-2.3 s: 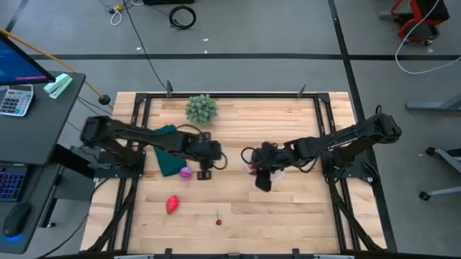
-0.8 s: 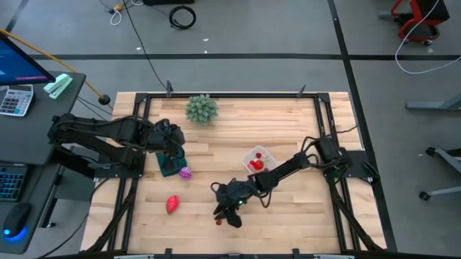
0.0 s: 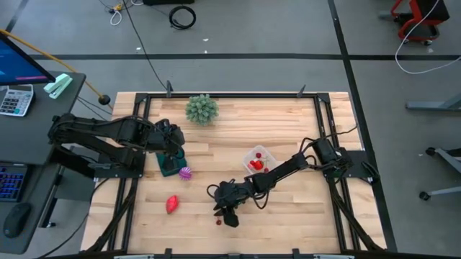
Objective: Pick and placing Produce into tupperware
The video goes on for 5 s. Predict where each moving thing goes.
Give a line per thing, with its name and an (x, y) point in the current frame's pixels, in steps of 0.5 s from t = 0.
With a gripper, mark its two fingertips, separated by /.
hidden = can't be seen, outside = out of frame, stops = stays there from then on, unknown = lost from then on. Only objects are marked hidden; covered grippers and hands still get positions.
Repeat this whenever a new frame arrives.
small red cherry: (218, 222) (218, 222) (219, 222) hidden hidden hidden hidden (259, 176) stops
robot's left gripper: (181, 145)/(181, 148) (181, 145)/(181, 148) (181, 145)/(181, 148) (181, 145)/(181, 148) (181, 146)/(181, 148) (181, 146)/(181, 147) (181, 146)/(181, 147) (176, 149)/(177, 151) (172, 174)/(173, 176) (176, 177)/(176, 184) (182, 170)/(181, 183)
robot's right gripper: (214, 217)/(214, 211) (216, 215)/(216, 210) (216, 214)/(216, 214) (214, 186)/(214, 186) (260, 159)/(260, 159) (265, 169)/(265, 168) (263, 167)/(266, 164) (245, 150)/(249, 146) (234, 152)/(237, 147) (234, 145)/(237, 140) (233, 145)/(237, 139)

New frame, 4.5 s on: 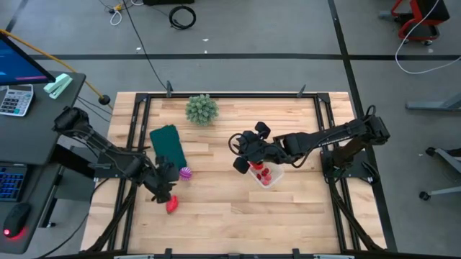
purple striped onion: (185, 173) (185, 173) hidden hidden hidden hidden (237, 158) (252, 155) (256, 158) (254, 158) (252, 160)
robot's left gripper: (176, 177)/(176, 184) (182, 170)/(181, 183) (186, 169)/(185, 181) (185, 168)/(184, 181) (185, 169)/(185, 181) (213, 168)/(211, 180) (242, 152)/(242, 164) (261, 152)/(261, 162) (262, 156)/(262, 165) (261, 153)/(261, 164) (219, 152)/(218, 162)
robot's right gripper: (234, 145)/(237, 140) (233, 145)/(237, 139) (233, 146)/(236, 141) (233, 147)/(236, 142) (233, 147)/(236, 142) (242, 150)/(245, 146) (268, 172)/(272, 168) stops

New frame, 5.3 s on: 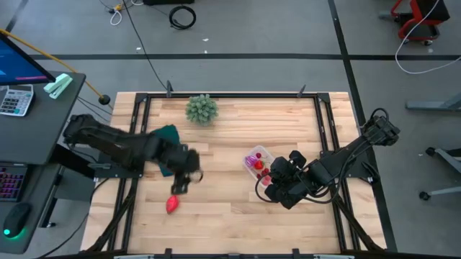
red oval toy vegetable: (172, 204) hidden hidden (177, 201) (182, 196) (188, 192) (195, 191) (197, 189) (200, 188) (203, 188) (206, 187)
robot's left gripper: (191, 170)/(191, 180) (178, 189)/(181, 201) (168, 198)/(176, 207) (172, 204)/(180, 211) (176, 198)/(183, 205) (182, 190)/(188, 199) (191, 189)/(194, 197) (194, 183)/(196, 195) (198, 180)/(200, 192) (199, 181)/(201, 192) (208, 183)/(210, 193)
robot's right gripper: (268, 174)/(272, 169) (268, 174)/(271, 169) (267, 174)/(271, 169) (265, 163)/(268, 158) (264, 158)/(267, 153) stops

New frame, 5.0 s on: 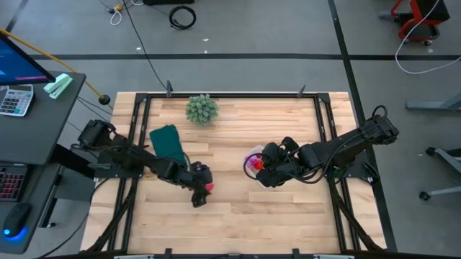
red oval toy vegetable: (206, 187) (237, 164) (259, 161) (266, 166) stops
robot's left gripper: (208, 183)/(210, 193) (244, 155)/(246, 167) (267, 157)/(268, 167) (274, 162)/(274, 173) (278, 152)/(278, 164) (216, 113)/(217, 126) (161, 119)/(163, 130) (155, 132)/(157, 140) (169, 140)/(170, 147) (166, 138)/(167, 146) (165, 138)/(166, 146)
robot's right gripper: (262, 159)/(266, 155) (263, 159)/(266, 155) (280, 175)/(285, 171) (280, 177)/(284, 173) (279, 177)/(283, 173) (278, 178)/(281, 172) (258, 147)/(262, 142) (270, 143)/(272, 138) (284, 142)/(285, 138) (286, 142)/(288, 137) (287, 139)/(289, 135)

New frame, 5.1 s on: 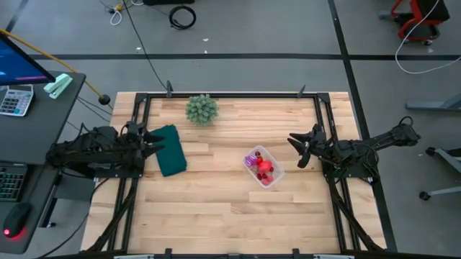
robot's left gripper: (165, 139)/(166, 146) (179, 141)/(180, 149) stops

